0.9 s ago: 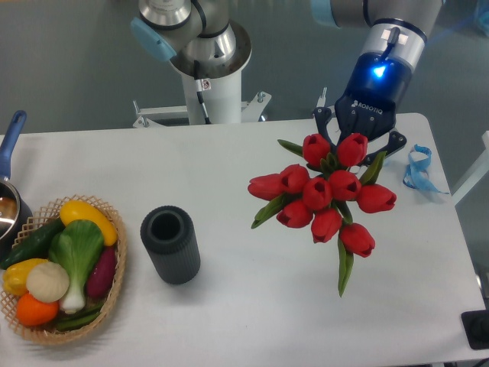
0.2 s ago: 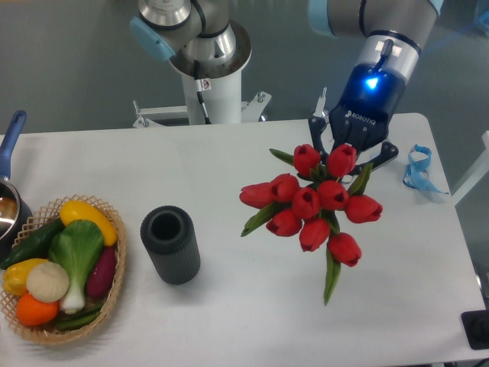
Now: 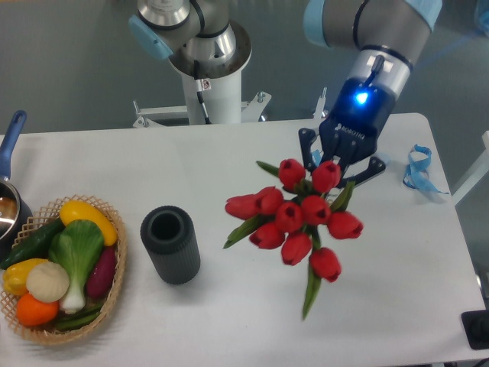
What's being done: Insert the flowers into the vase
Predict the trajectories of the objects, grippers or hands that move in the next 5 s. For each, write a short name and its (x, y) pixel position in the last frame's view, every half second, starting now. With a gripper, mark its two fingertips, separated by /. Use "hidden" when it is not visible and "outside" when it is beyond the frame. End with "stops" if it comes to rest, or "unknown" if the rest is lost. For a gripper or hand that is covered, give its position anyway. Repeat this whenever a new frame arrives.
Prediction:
red tulip bouquet: (299, 220) (255, 227) (199, 219) (134, 159) (126, 152) (124, 168) (128, 185) (134, 204) (140, 221) (137, 224) (146, 225)
gripper: (314, 206)/(313, 206) (282, 230)/(281, 230) (235, 220)/(235, 220) (171, 184)/(171, 184) (153, 172)/(153, 172) (154, 189)/(153, 188) (148, 196)/(148, 195) (159, 219)/(158, 218) (160, 224)/(160, 223) (160, 226)/(159, 224) (177, 239)/(156, 209)

